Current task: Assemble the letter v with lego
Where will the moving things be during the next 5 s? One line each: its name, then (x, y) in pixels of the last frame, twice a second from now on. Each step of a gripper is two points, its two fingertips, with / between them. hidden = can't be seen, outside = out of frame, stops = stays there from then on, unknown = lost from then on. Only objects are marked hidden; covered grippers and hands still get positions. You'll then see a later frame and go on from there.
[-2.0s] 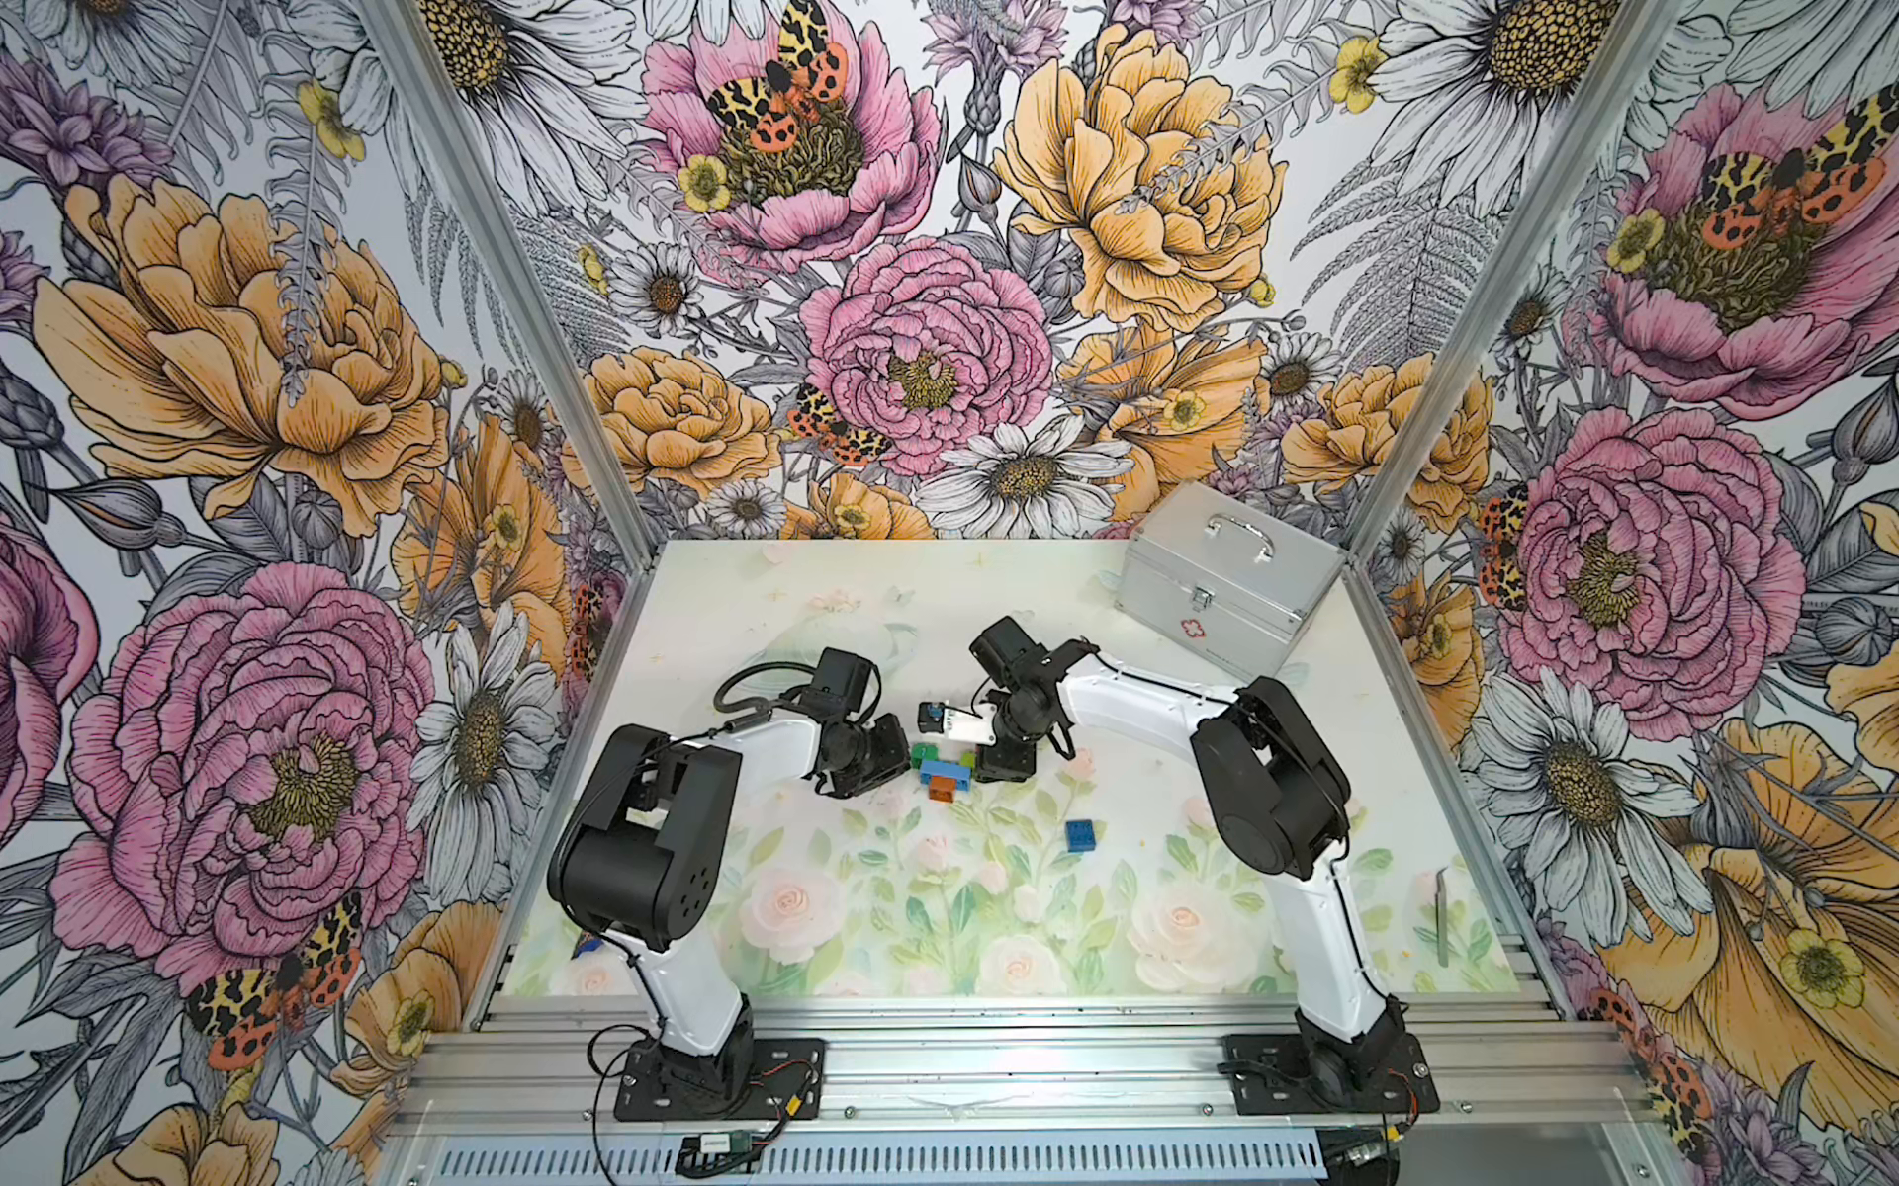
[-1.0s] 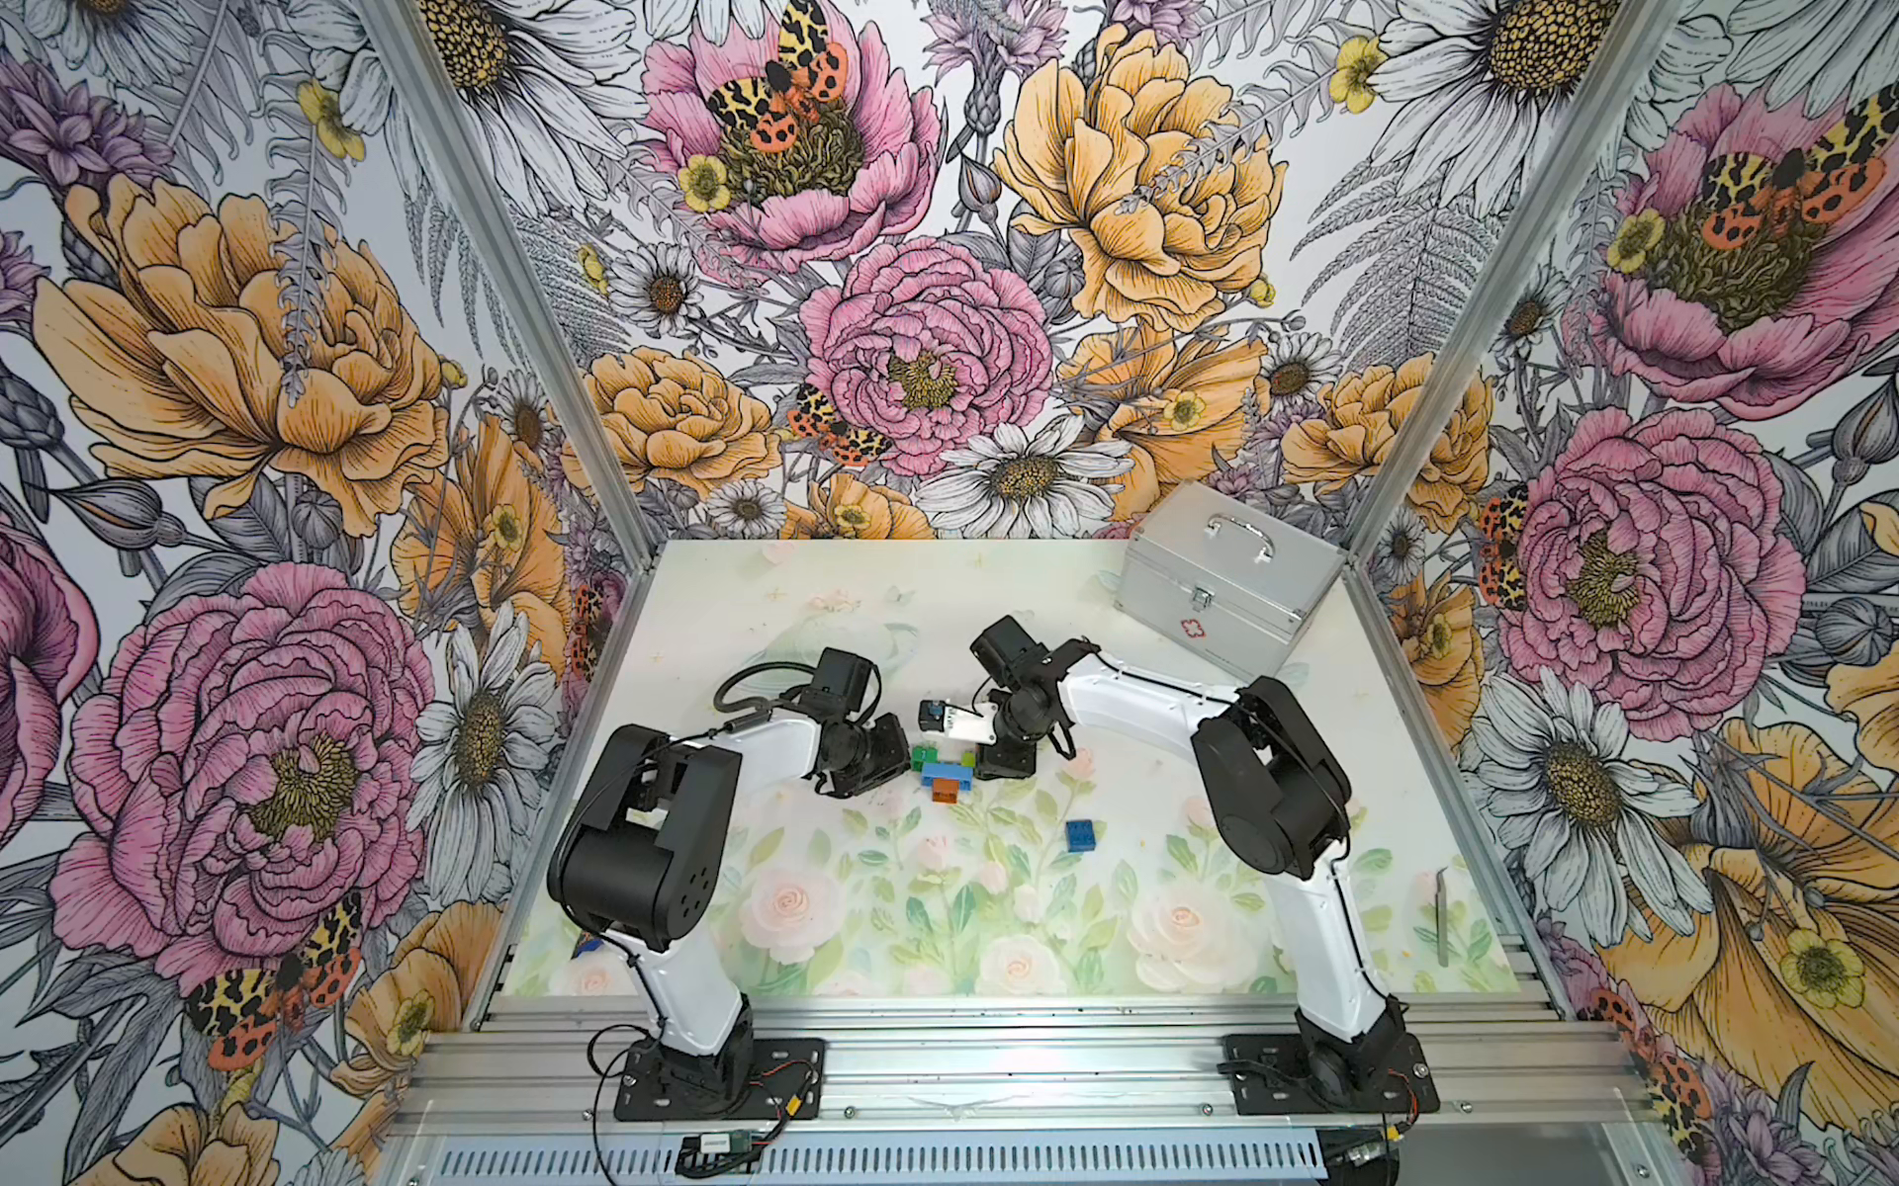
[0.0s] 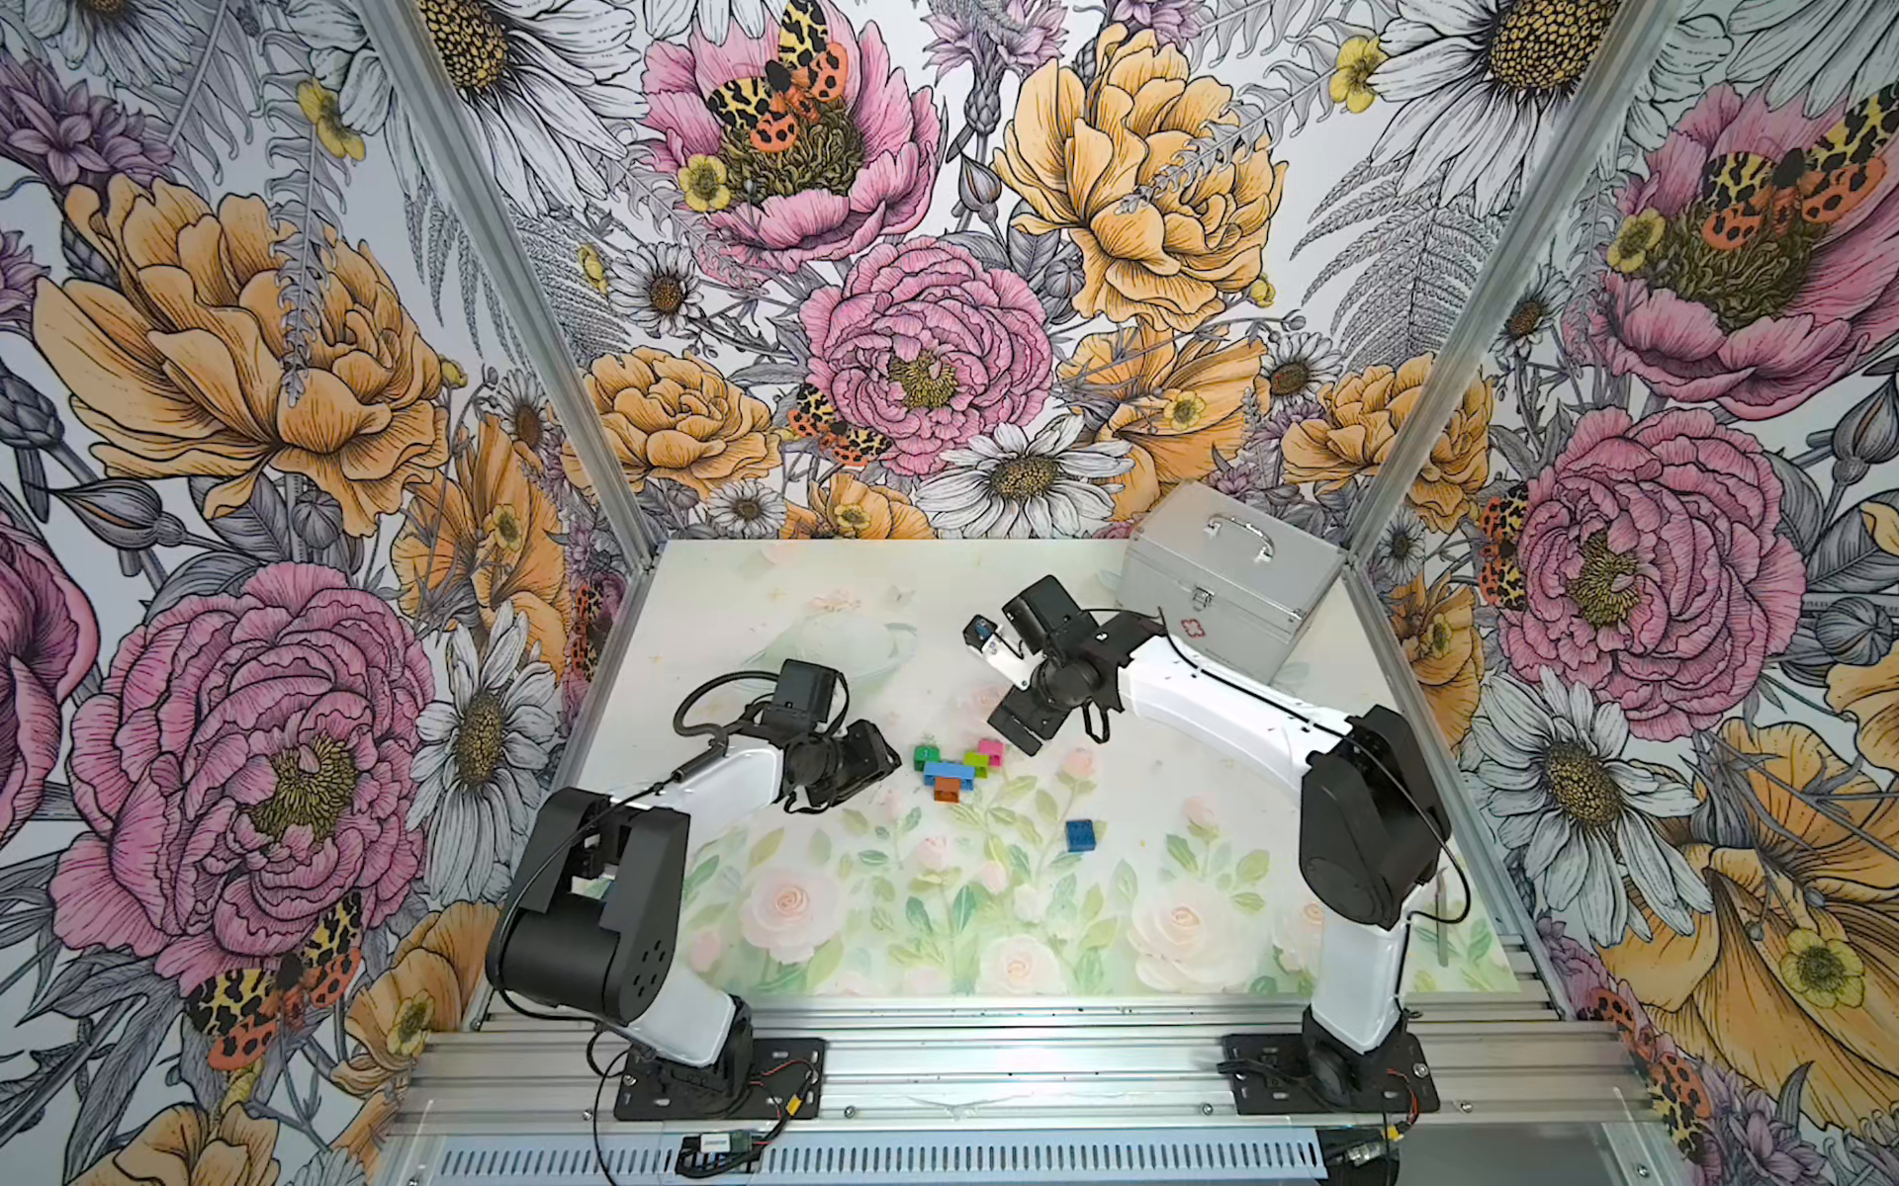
small dark blue lego brick: (1080, 833) (1080, 833) (1051, 792) (1009, 730) (944, 712) (946, 702) (952, 714) (953, 720) hidden hidden hidden
robot's left gripper: (870, 778)/(898, 761) (830, 757)/(884, 718) (833, 759)/(886, 719) (872, 744)/(925, 711) (920, 703)/(950, 679) (934, 711)/(958, 692) (947, 729)/(967, 716) (948, 729)/(959, 721) (891, 702)/(904, 690) (904, 717)/(916, 705) (899, 742)/(920, 722)
robot's right gripper: (1005, 731)/(1047, 673) (1037, 820)/(1099, 806) (1064, 833)/(1090, 831) (1008, 742)/(1030, 739) (941, 723)/(948, 701) (949, 705)/(949, 680) (954, 730)/(953, 706) (951, 741)/(951, 705) (996, 761)/(1009, 710) (1017, 796)/(1035, 737) (1021, 809)/(1038, 751)

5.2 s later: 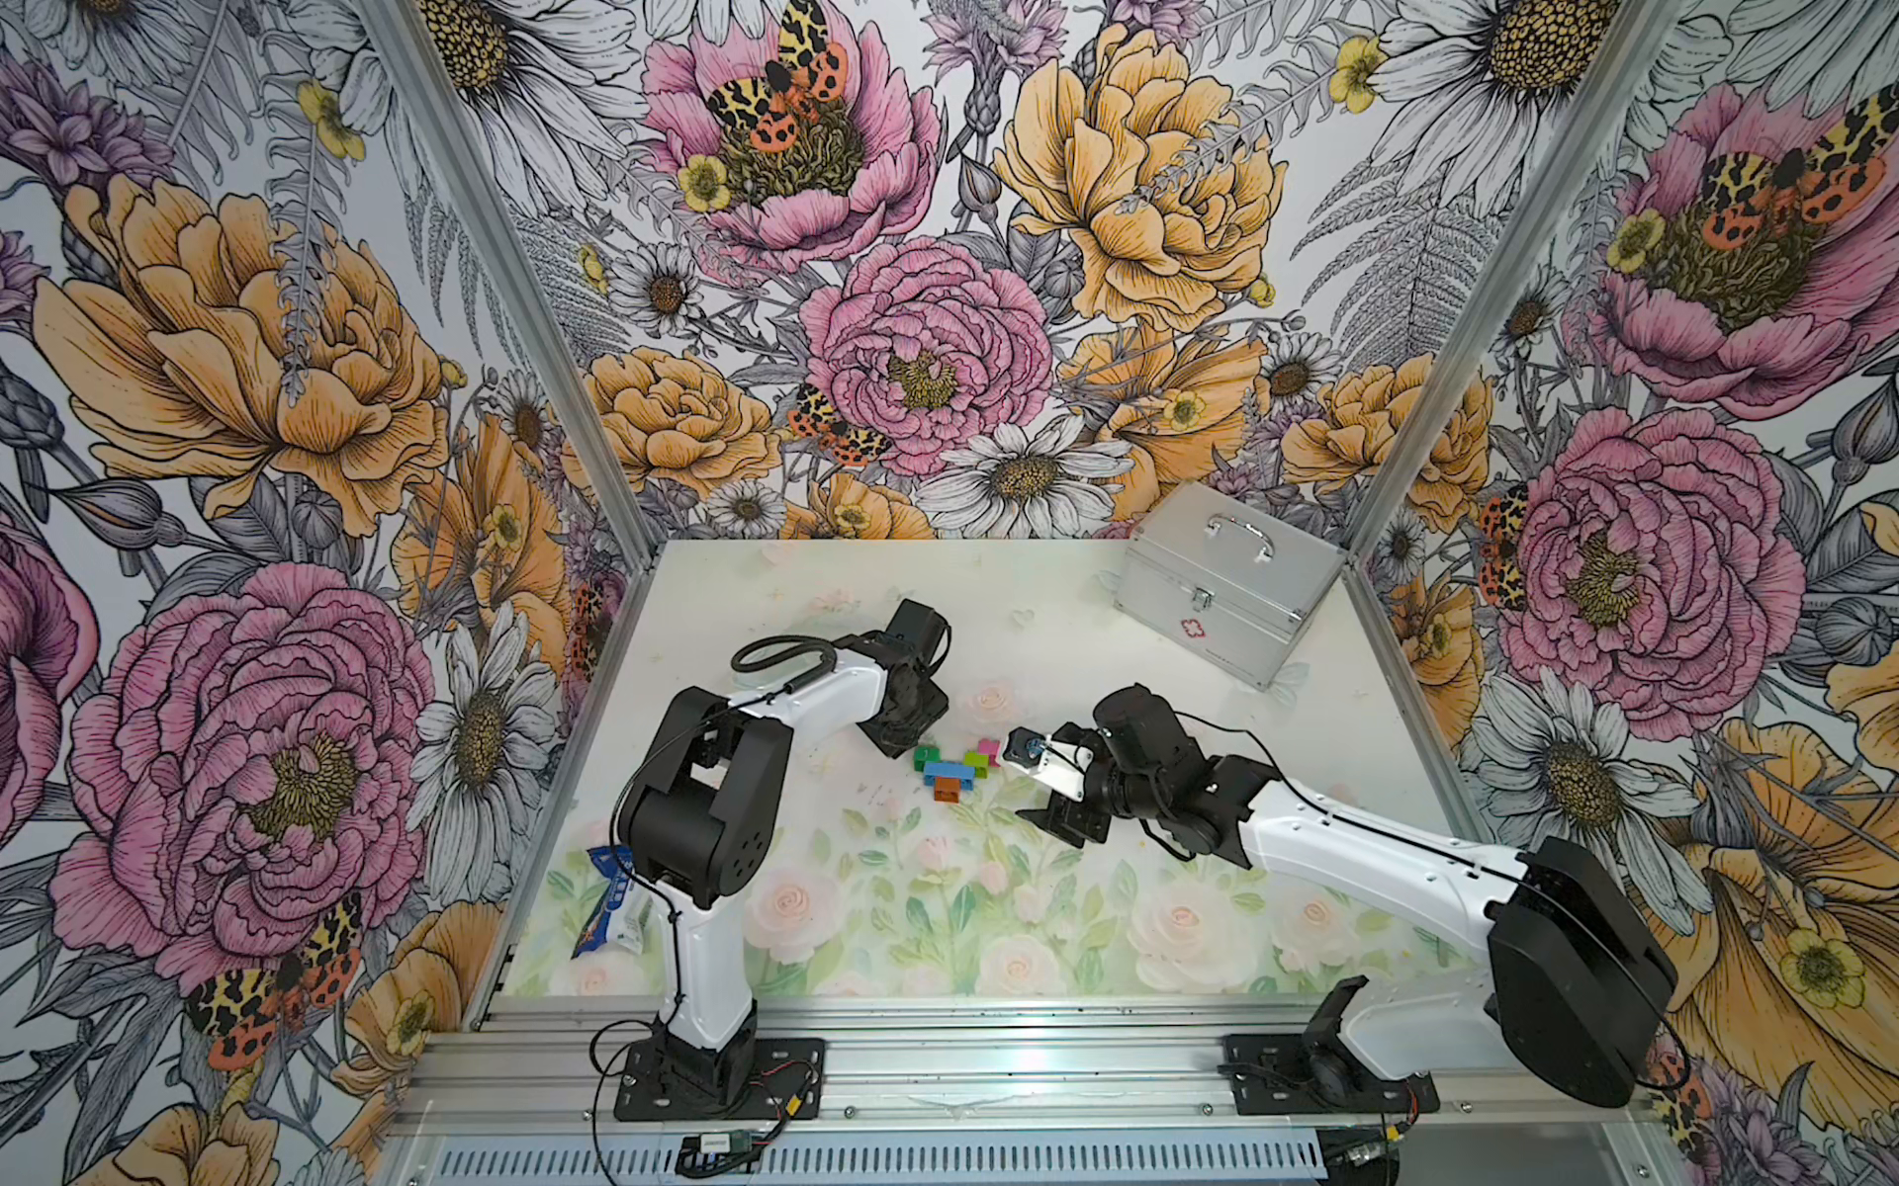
robot's left gripper: (900, 739)/(927, 714) (878, 741)/(908, 718) (878, 781)/(887, 776) (888, 766)/(898, 760) (900, 758)/(910, 751) (902, 752)/(916, 743) (875, 739)/(897, 723) (871, 731)/(887, 720) (892, 741)/(907, 731) (866, 727)/(890, 712) (875, 670)/(930, 707)
robot's right gripper: (1018, 814)/(1035, 755) (1014, 807)/(1038, 751) (1019, 800)/(1048, 747) (1021, 801)/(1050, 747) (1022, 806)/(1050, 753) (1017, 811)/(1044, 759) (968, 807)/(1002, 770) (954, 806)/(991, 775) (952, 805)/(989, 775) (965, 811)/(1001, 777) (1007, 783)/(1048, 752)

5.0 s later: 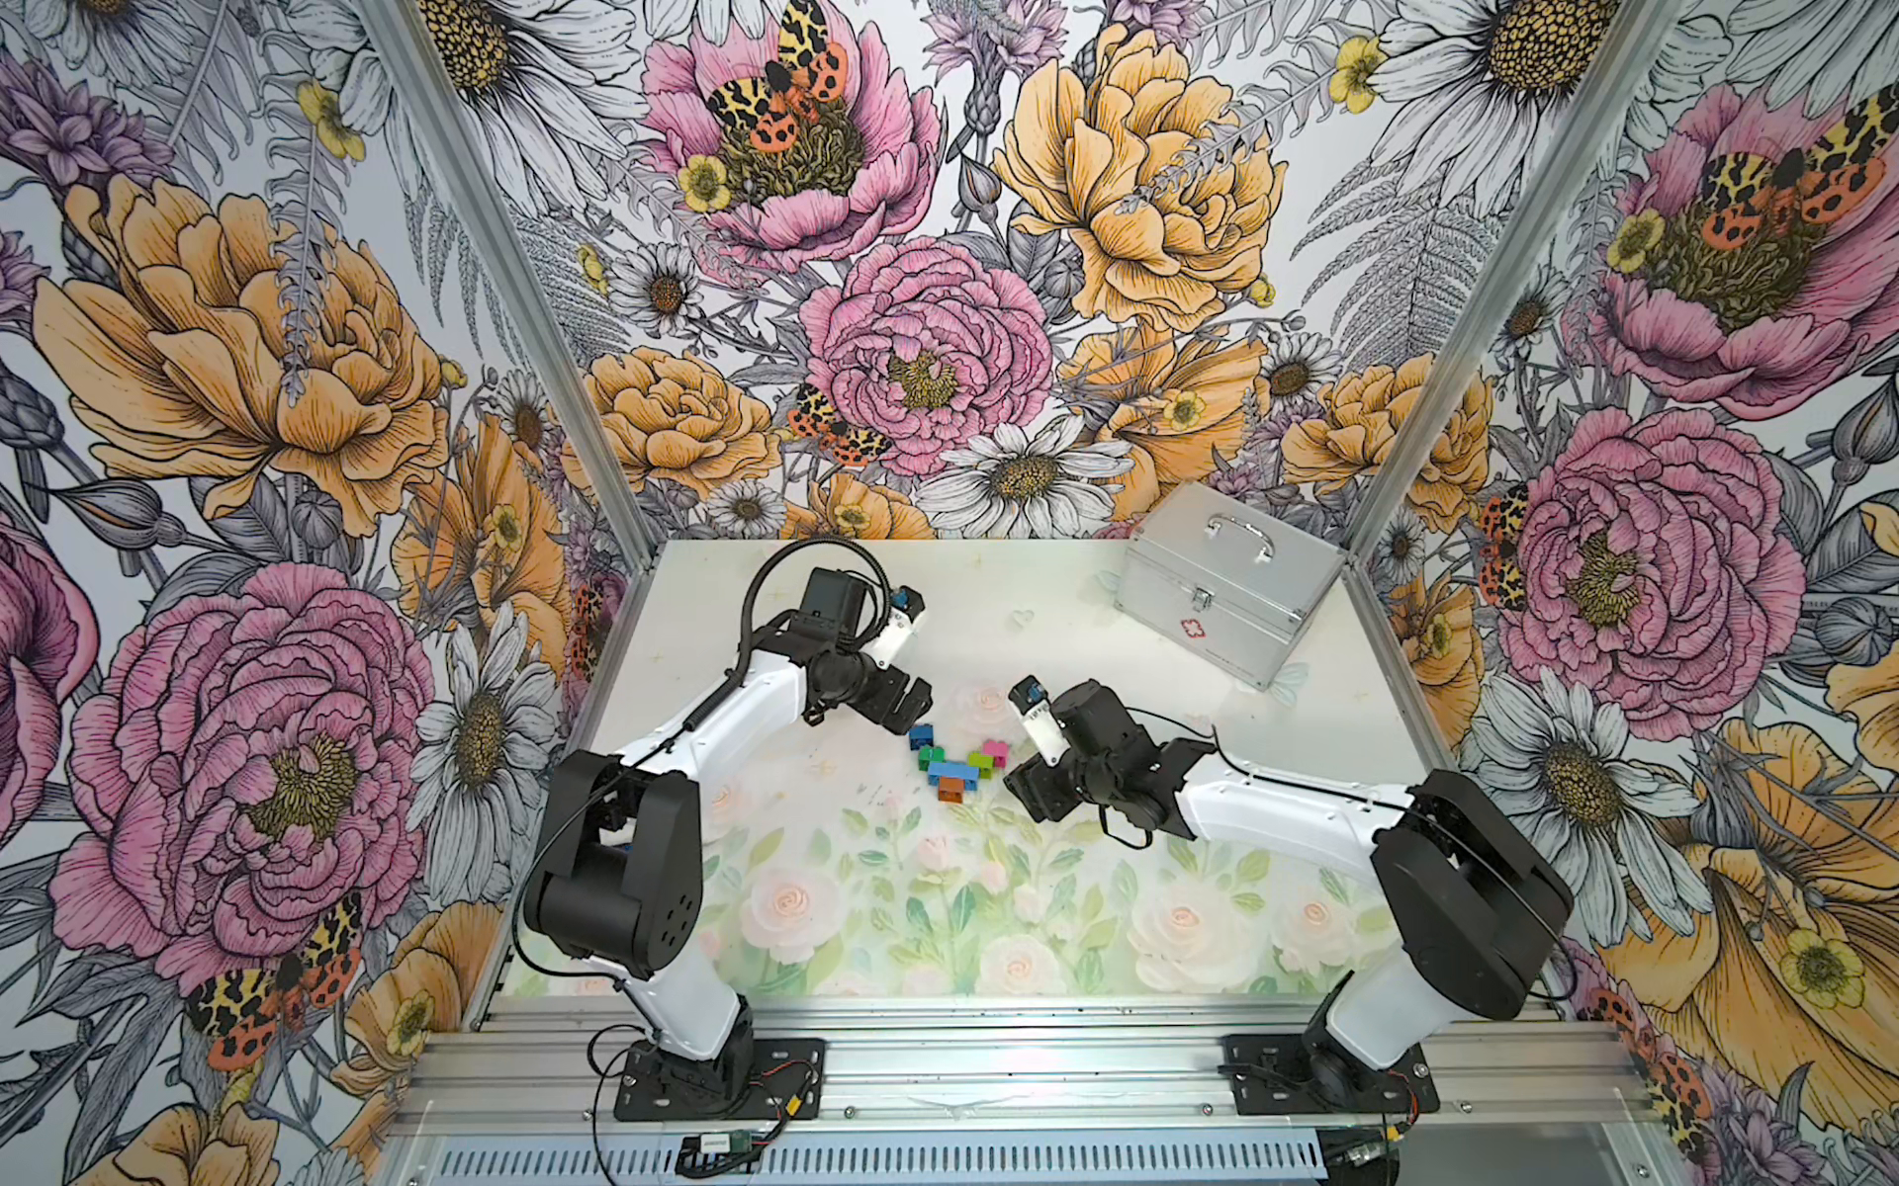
robot's left gripper: (875, 670)/(930, 707) (910, 699)/(921, 767) (923, 714)/(923, 777) (930, 715)/(929, 772) (932, 720)/(931, 770) (932, 723)/(931, 767) (932, 726)/(931, 768) (918, 667)/(936, 740) (810, 653)/(870, 632) (854, 738)/(896, 705) (880, 761)/(929, 706)
robot's right gripper: (1007, 783)/(1048, 752) (1049, 784)/(1091, 758) (1050, 783)/(1092, 758) (1048, 782)/(1091, 757) (1046, 786)/(1087, 762) (1013, 778)/(1049, 761) (1001, 772)/(1035, 763) (1001, 769)/(1031, 761) (1012, 788)/(1024, 789) (1000, 796)/(1010, 797) (990, 791)/(999, 793)

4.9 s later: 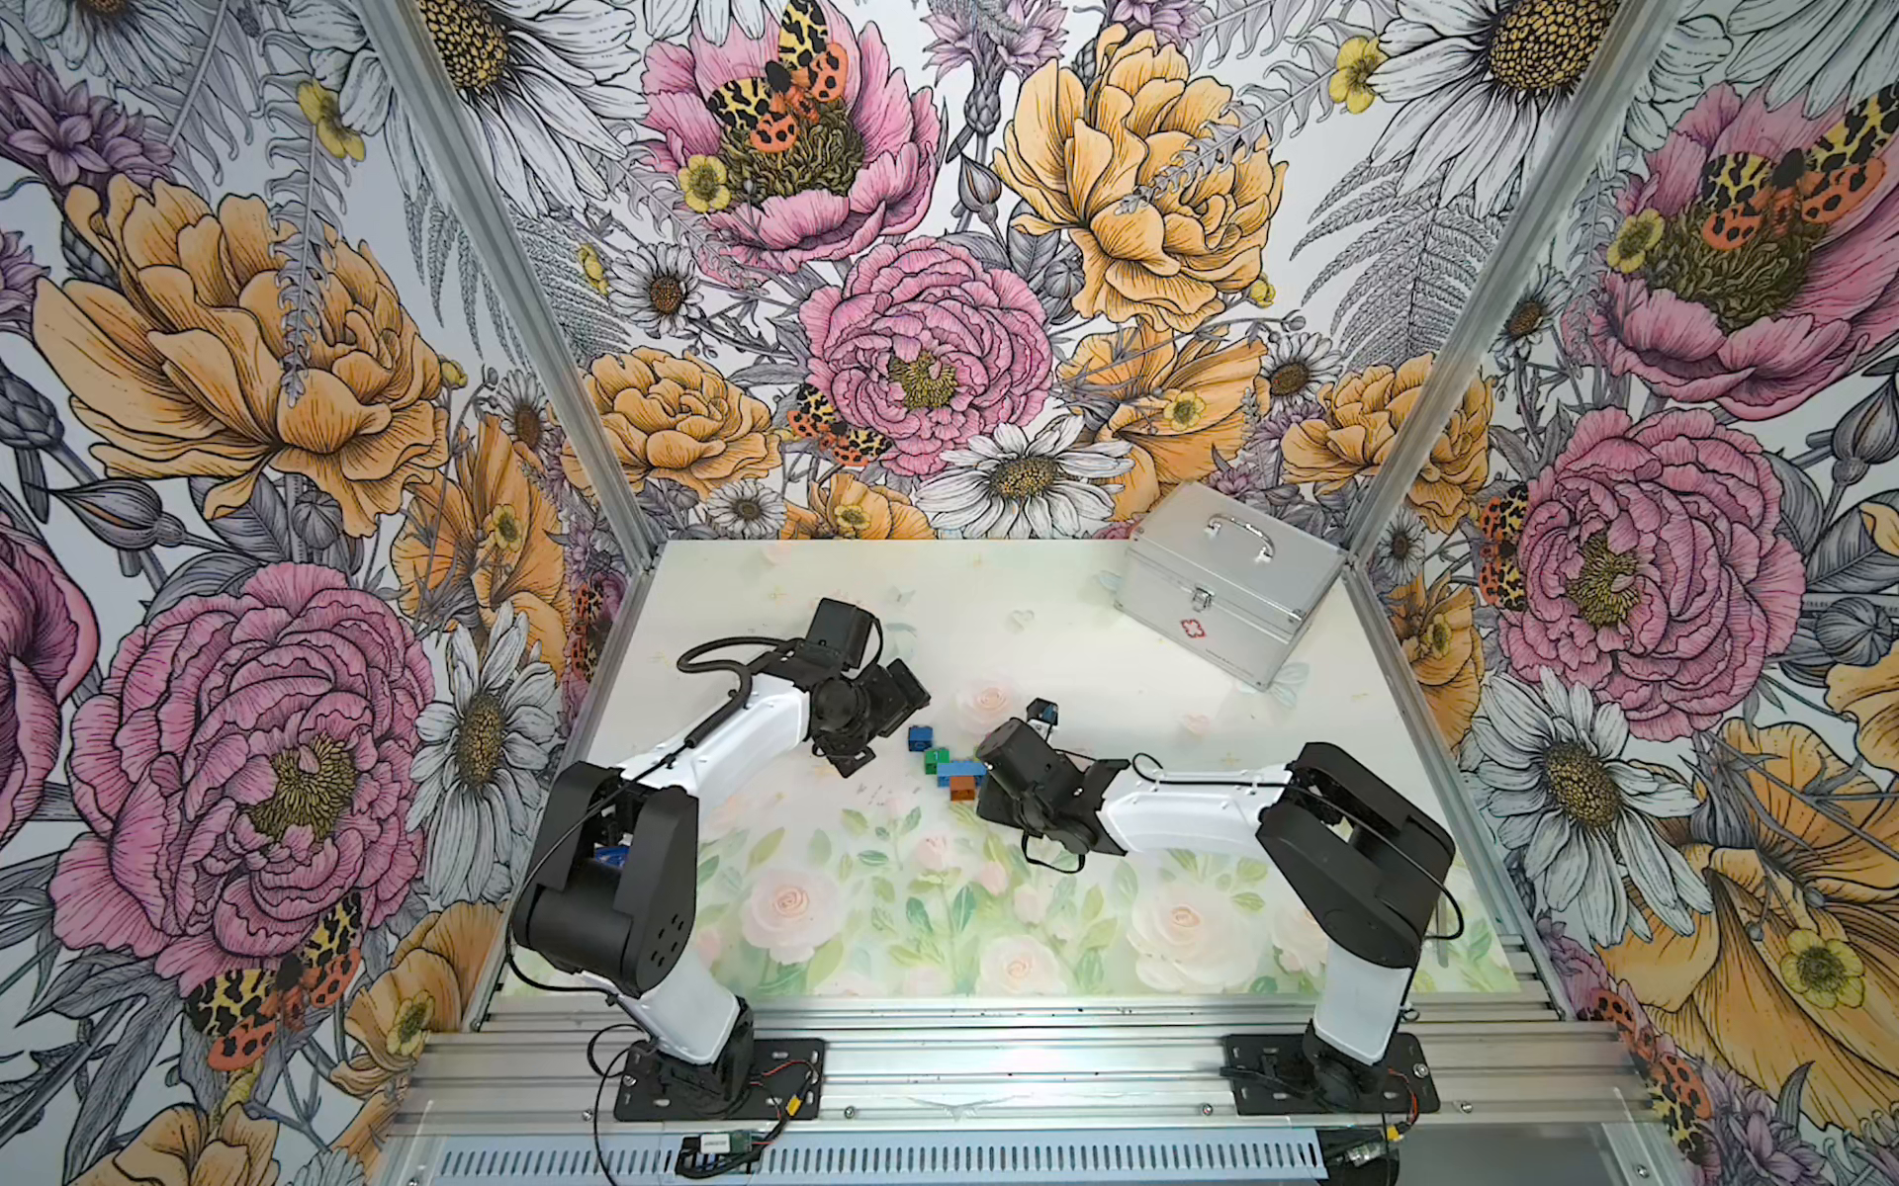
robot's left gripper: (874, 752)/(925, 702) (870, 758)/(905, 694) (837, 679)/(907, 682) (862, 694)/(889, 759) (906, 717)/(915, 789) (916, 717)/(926, 786) (917, 712)/(929, 773) stops

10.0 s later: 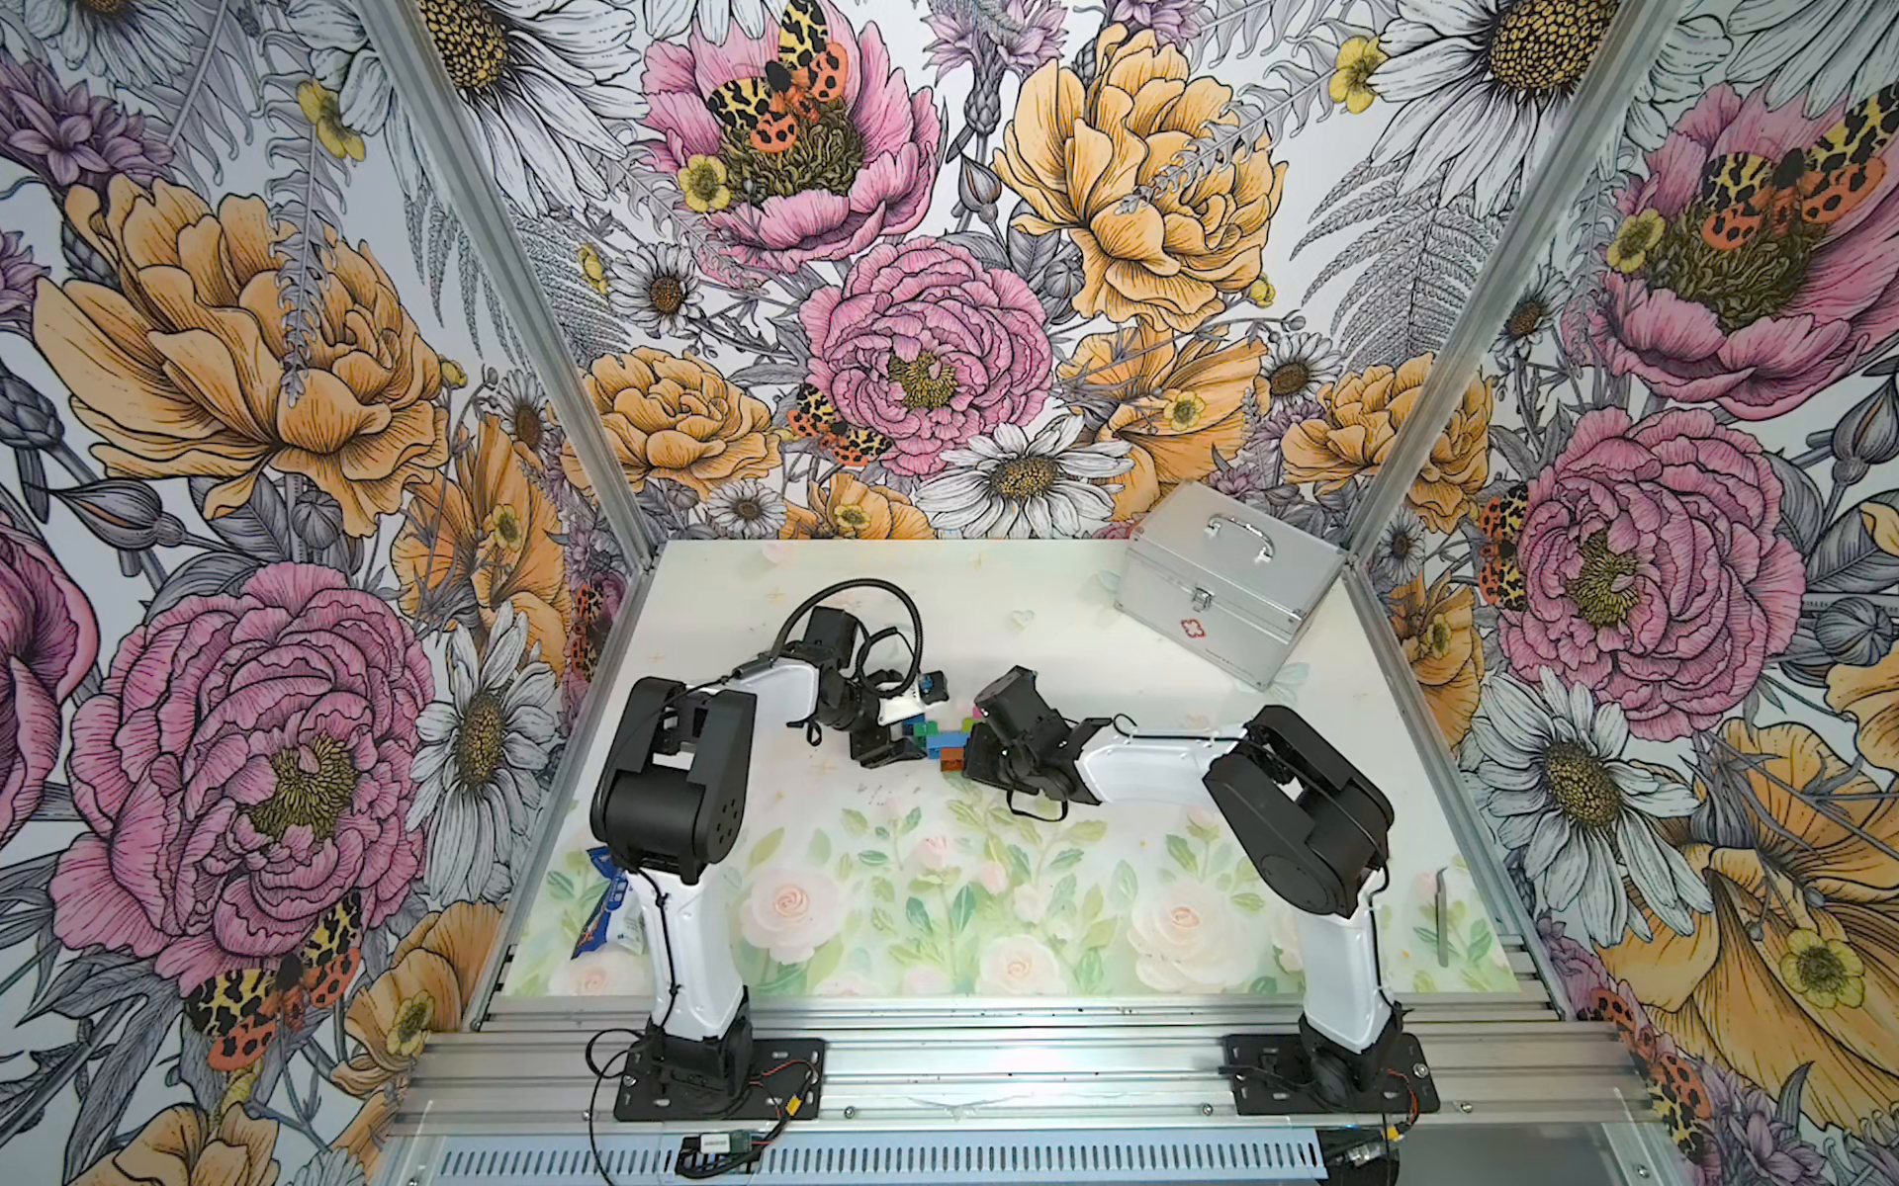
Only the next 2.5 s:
robot's left gripper: (920, 711)/(924, 756) (899, 662)/(914, 729) (778, 655)/(849, 664) (692, 727)/(769, 704) (701, 706)/(777, 690) (696, 704)/(770, 687)
robot's right gripper: (969, 758)/(976, 761) (995, 771)/(1005, 774) (1073, 687)/(1148, 692) (1220, 689)/(1303, 697) (1238, 709)/(1314, 716) (1236, 691)/(1311, 697)

